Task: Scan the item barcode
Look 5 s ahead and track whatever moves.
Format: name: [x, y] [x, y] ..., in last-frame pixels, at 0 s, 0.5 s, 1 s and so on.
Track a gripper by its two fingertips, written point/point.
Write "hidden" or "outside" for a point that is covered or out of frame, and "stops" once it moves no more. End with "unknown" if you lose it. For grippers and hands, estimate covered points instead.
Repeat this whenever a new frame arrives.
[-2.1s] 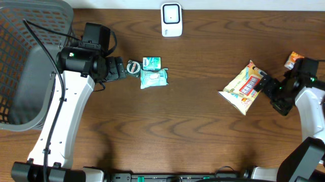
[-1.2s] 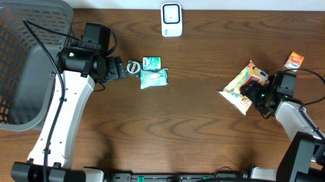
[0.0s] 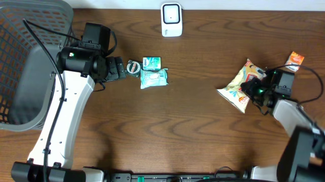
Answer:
yellow snack bag: [243, 85] [255, 83] [268, 81] [233, 79] [197, 79] [194, 90] [196, 91] [200, 91] [202, 91] [204, 91] [197, 79]
right gripper: [241, 86]/[245, 89] [249, 86]/[252, 90] [256, 87]/[259, 90] [226, 85]/[229, 88] [194, 78]/[198, 81] [190, 83]/[195, 87] [187, 89]/[196, 91] [184, 92]/[195, 94] [180, 94]/[192, 94] [181, 97]/[192, 98] [183, 83]/[189, 84]

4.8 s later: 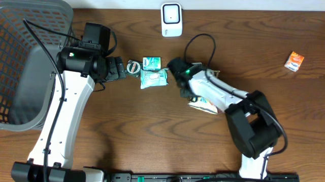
yellow snack bag: [204, 89] [185, 62] [192, 75] [197, 84] [197, 84] [195, 85] [197, 63] [205, 59] [215, 61] [225, 65] [240, 79]
right gripper: [185, 95]/[193, 96] [180, 64]/[184, 66] [194, 73]/[198, 76] [204, 76]/[214, 84] [199, 79]/[210, 84] [197, 81]/[202, 84] [199, 59]/[203, 62] [205, 58]/[208, 61] [211, 65]/[214, 68] [213, 74]/[217, 76] [203, 93]/[212, 90]

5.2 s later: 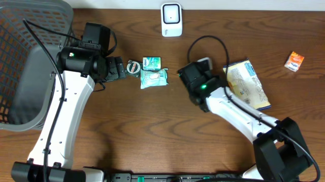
yellow snack bag: [246, 85] [246, 85] [246, 85] [242, 85] [225, 83] [192, 79] [169, 76] [169, 76] [171, 75] stops
right gripper: [199, 101]/[209, 96] [201, 98]/[212, 93] [208, 93]/[218, 90] [213, 87]/[222, 87] [213, 83]/[220, 85] [208, 82]/[212, 84] [190, 79]/[194, 83] [161, 83]/[168, 86] [160, 95]/[169, 90] [172, 85]/[178, 85] [189, 65]/[190, 77]

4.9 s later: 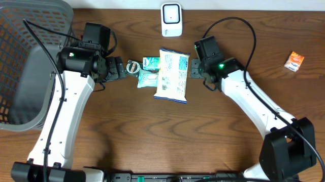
yellow snack bag: [173, 75] [173, 75] [167, 76] [166, 75] [182, 63] [210, 57] [215, 68] [201, 79] [201, 79] [200, 78] [195, 63]
mint green wipes pack: [151, 78] [151, 78] [145, 78] [141, 77] stops
dark green box with white ring: [134, 68] [134, 68] [129, 66] [126, 65] stops
right gripper: [192, 62]/[192, 76] [176, 77]/[184, 81] [172, 80]/[177, 82] [172, 80]/[175, 82] [188, 71]/[190, 75] [206, 69]/[210, 71] [197, 84]/[205, 78] [180, 85]/[189, 82] [188, 66]/[194, 75] [191, 79]/[197, 84] [190, 62]/[194, 67]

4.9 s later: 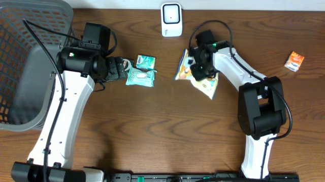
yellow snack bag: [199, 74] [179, 18] [178, 8] [192, 12] [259, 27] [284, 38] [291, 44] stops
mint green wipes pack: [141, 77] [141, 77] [141, 77] [141, 77] [141, 77] [141, 77] [141, 77] [141, 77] [146, 78] [160, 80] [167, 81]
small orange packet: [294, 61] [294, 61] [294, 61] [294, 61] [294, 61] [301, 63] [306, 64] stops
right gripper: [193, 73]/[197, 77] [177, 21]/[180, 25] [171, 14]/[175, 18] [181, 16]/[184, 20] [244, 27]/[247, 31] [232, 28]/[237, 32] [186, 37]/[192, 43] [146, 59]/[150, 67] [152, 64]/[155, 72] [173, 56]/[174, 66] [179, 53]/[179, 67]

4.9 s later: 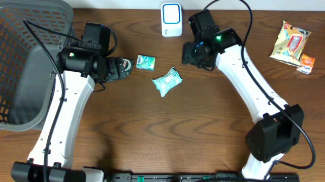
mint green wipes pack: [167, 81] [167, 81] [171, 81] [171, 81] [170, 81] [173, 81] [188, 79] [204, 76] [205, 77] [206, 78] [207, 78]
right gripper: [184, 48]/[183, 62] [158, 75]/[160, 86] [182, 63]/[183, 74] [177, 61]/[175, 74] [175, 66]/[173, 77] [177, 70]/[175, 79] [185, 72]/[187, 77] [191, 77]/[197, 76] [187, 79]/[197, 76] [185, 81]/[197, 77] [188, 85]/[199, 80]

